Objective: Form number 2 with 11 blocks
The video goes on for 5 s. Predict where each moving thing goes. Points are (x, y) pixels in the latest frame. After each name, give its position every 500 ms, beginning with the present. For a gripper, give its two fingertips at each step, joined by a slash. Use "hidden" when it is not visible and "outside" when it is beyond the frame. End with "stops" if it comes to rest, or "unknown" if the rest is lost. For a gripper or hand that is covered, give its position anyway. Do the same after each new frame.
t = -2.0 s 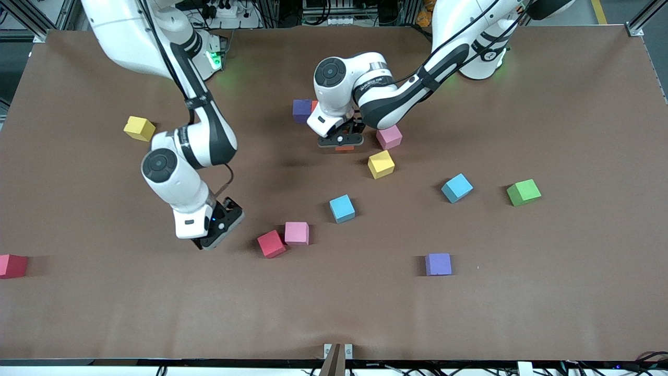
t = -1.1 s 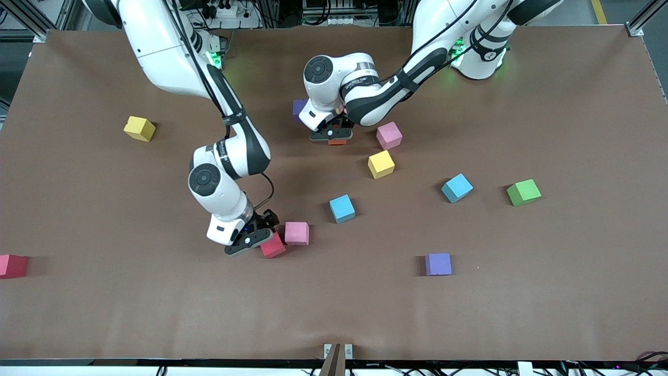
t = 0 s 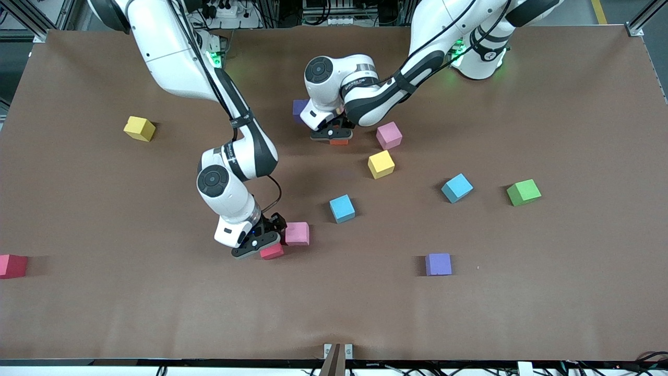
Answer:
red cube: (271, 245) (271, 245) (272, 246) (273, 247) (271, 251) (262, 246) (257, 221) (278, 190) (303, 172) (313, 165) (321, 162)
robot's left gripper: (331, 131)/(345, 131) (331, 131)/(345, 130) (331, 130)/(345, 130) (330, 130)/(345, 129) (324, 131)/(349, 129) (329, 142)/(356, 136) (370, 175)/(396, 163) (378, 176)/(403, 163) (372, 173)/(396, 161) stops
robot's right gripper: (253, 247)/(280, 235) (254, 250)/(281, 239) (261, 250)/(278, 243) (263, 252)/(280, 244) (259, 254)/(276, 247) (251, 248)/(268, 240) (247, 220)/(264, 212) (270, 183)/(288, 179) (295, 165)/(312, 165) (303, 165)/(321, 165) (315, 160)/(332, 159)

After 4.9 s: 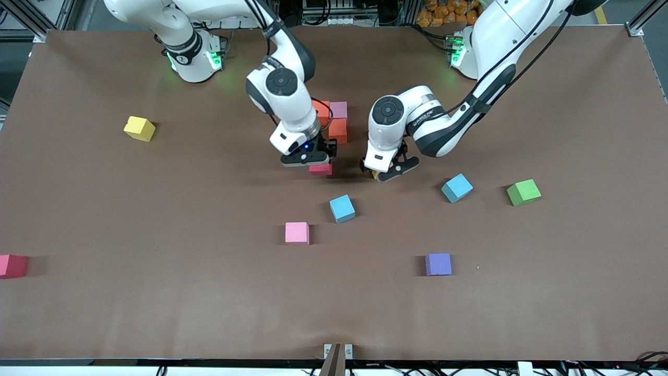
red cube: (320, 163) (325, 158) (324, 158) (330, 154) (336, 151) stops
yellow cube: (381, 164) (383, 167) (399, 181) (426, 193) (433, 194) (432, 193) stops
robot's left gripper: (371, 171)/(394, 159) (374, 169)/(389, 162) (391, 183)/(407, 175) (423, 196)/(438, 188) (429, 197)/(445, 189) (428, 195)/(444, 187) stops
robot's right gripper: (313, 163)/(329, 161) (315, 157)/(332, 156) (316, 156)/(332, 156) (322, 152)/(339, 151) (328, 149)/(344, 149) stops

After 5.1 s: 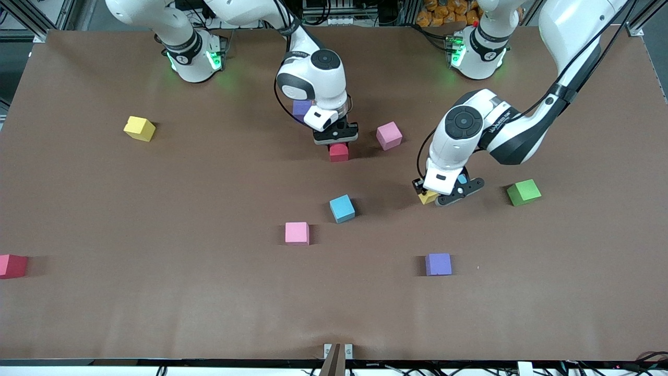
yellow cube: (428, 191) (422, 189) (421, 188) (421, 188) (421, 188) (419, 187) (418, 187) (415, 186) (405, 178) (392, 169) (380, 160)
robot's left gripper: (424, 193)/(440, 185) (418, 190)/(435, 183) (416, 189)/(433, 183) (416, 189)/(433, 183) (416, 189)/(433, 183) (416, 189)/(432, 182) (415, 188)/(431, 182) (412, 187)/(429, 181) (401, 179)/(419, 174) (387, 169)/(405, 165) (367, 157)/(385, 153)
robot's right gripper: (330, 150)/(346, 148) (330, 150)/(346, 148) (330, 150)/(346, 148) (331, 148)/(347, 146) (331, 148)/(347, 146) (328, 147)/(349, 145) (325, 147)/(351, 143) (324, 150)/(351, 147) (310, 158)/(337, 155) (294, 166)/(322, 160) (272, 184)/(300, 174)

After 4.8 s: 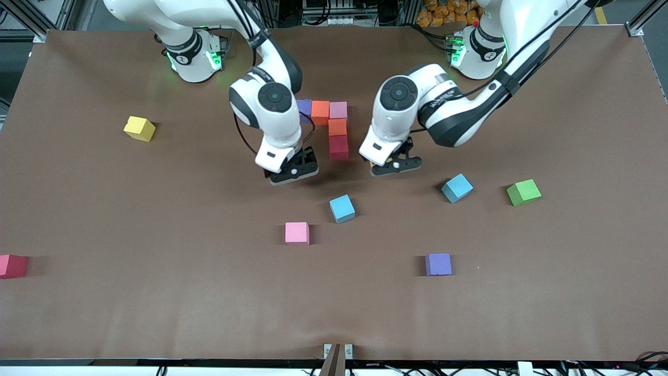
yellow cube: (380, 160) hidden hidden hidden hidden hidden hidden hidden (330, 142) (333, 138) (328, 125)
robot's left gripper: (375, 162)/(393, 158) (357, 149)/(376, 146) (346, 148)/(363, 145) (334, 147)/(351, 144) (326, 146)/(343, 143) (318, 145)/(336, 143) (321, 151)/(338, 148) (323, 150)/(340, 147) (321, 141)/(338, 138) (324, 137)/(341, 133) (318, 123)/(336, 120)
robot's right gripper: (278, 179)/(306, 171) (260, 193)/(288, 182) (243, 219)/(268, 202) (256, 246)/(275, 224) (270, 252)/(283, 228) (282, 245)/(293, 221) (282, 248)/(292, 222) (287, 252)/(294, 225) (295, 250)/(303, 224) (302, 244)/(307, 227) (298, 240)/(302, 223)

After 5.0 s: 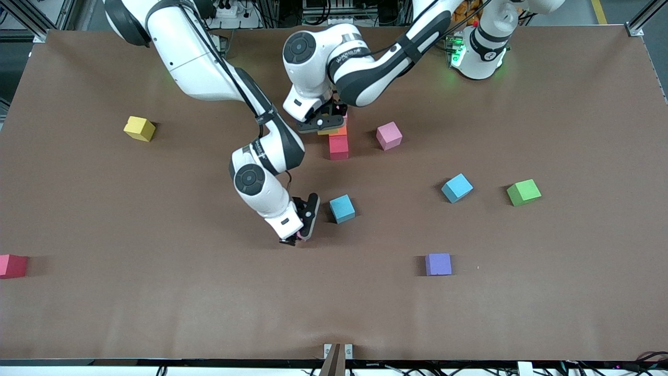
yellow cube: (328, 124) (327, 122) (324, 129) (320, 138) (320, 144) stops
robot's left gripper: (318, 122)/(335, 120) (318, 120)/(335, 118) (316, 127)/(334, 125) (311, 138)/(328, 137) (311, 144)/(327, 142) stops
robot's right gripper: (297, 240)/(302, 223) (268, 249)/(272, 232) (235, 252)/(238, 233) (228, 242)/(230, 224) stops

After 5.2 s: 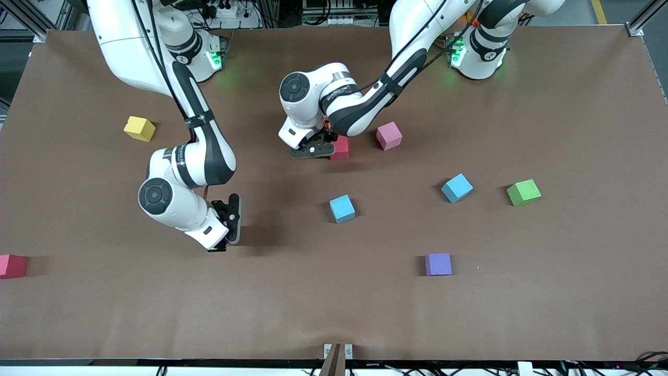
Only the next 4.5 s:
pink cube: hidden hidden hidden hidden hidden hidden hidden (284, 163) (289, 152) (292, 149)
robot's left gripper: (311, 146)/(327, 144) (309, 146)/(329, 143) (306, 146)/(332, 142) (305, 146)/(332, 142) (317, 159)/(344, 151) (363, 199)/(390, 185) (419, 230)/(444, 211) (449, 241)/(472, 220) stops
robot's right gripper: (228, 243)/(229, 224) (228, 243)/(229, 225) (227, 243)/(229, 225) (229, 243)/(230, 224) (237, 234)/(237, 216) (257, 223)/(257, 205) (271, 198)/(273, 181) (290, 166)/(291, 150) (288, 161)/(290, 146) (296, 155)/(298, 141)

